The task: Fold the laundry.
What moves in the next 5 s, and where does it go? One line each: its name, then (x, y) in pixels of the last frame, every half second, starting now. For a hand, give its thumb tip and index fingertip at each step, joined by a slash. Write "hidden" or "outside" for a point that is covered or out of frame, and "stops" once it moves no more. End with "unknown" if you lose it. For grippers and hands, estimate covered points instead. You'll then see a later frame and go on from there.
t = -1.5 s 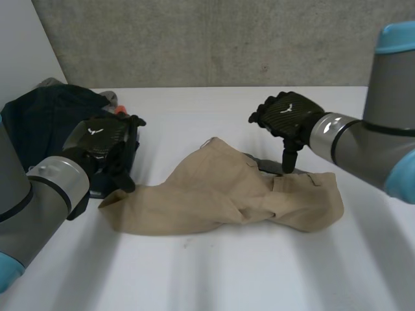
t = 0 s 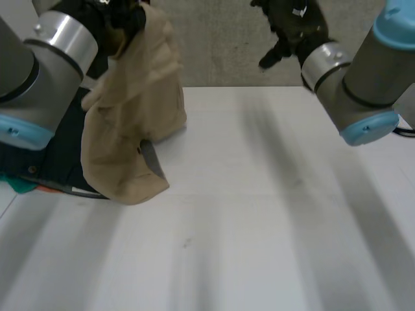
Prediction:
khaki shorts: (133, 110) (179, 102) (219, 120) (224, 181) (237, 198) (237, 198) (237, 196) (234, 188) (226, 181) (217, 175) (211, 170)
left black-gloved robot hand: (124, 40)/(144, 18) (120, 28)/(130, 10) (138, 99)/(141, 79) (126, 178)/(148, 120) (146, 205)/(171, 155) (140, 221)/(167, 172) (139, 237)/(166, 190) (145, 194)/(156, 169) (139, 154)/(148, 116) (132, 113)/(139, 62) (125, 116)/(136, 55)
right black-gloved robot hand: (261, 65)/(252, 4) (259, 76)/(255, 42) (266, 93)/(252, 67) (281, 182)/(263, 129) (313, 225)/(294, 167) (335, 246)/(316, 204) (323, 254)/(300, 216) (308, 220)/(291, 196) (301, 177)/(287, 141) (293, 134)/(284, 85) (290, 125)/(280, 70)

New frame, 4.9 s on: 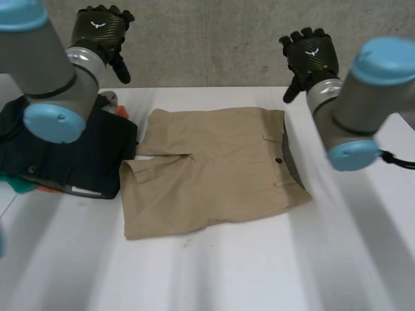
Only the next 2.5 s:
khaki shorts: (211, 170) (211, 170) (211, 168) (212, 157) (222, 179) (232, 202)
left black-gloved robot hand: (126, 81)/(133, 19) (121, 257)/(150, 202) (133, 225)/(149, 196) (124, 171)/(137, 146) (129, 198)/(149, 162) (134, 224)/(161, 178)
right black-gloved robot hand: (287, 100)/(281, 41) (305, 225)/(276, 187) (309, 202)/(289, 175) (294, 213)/(278, 177) (309, 210)/(293, 185) (324, 207)/(309, 192)

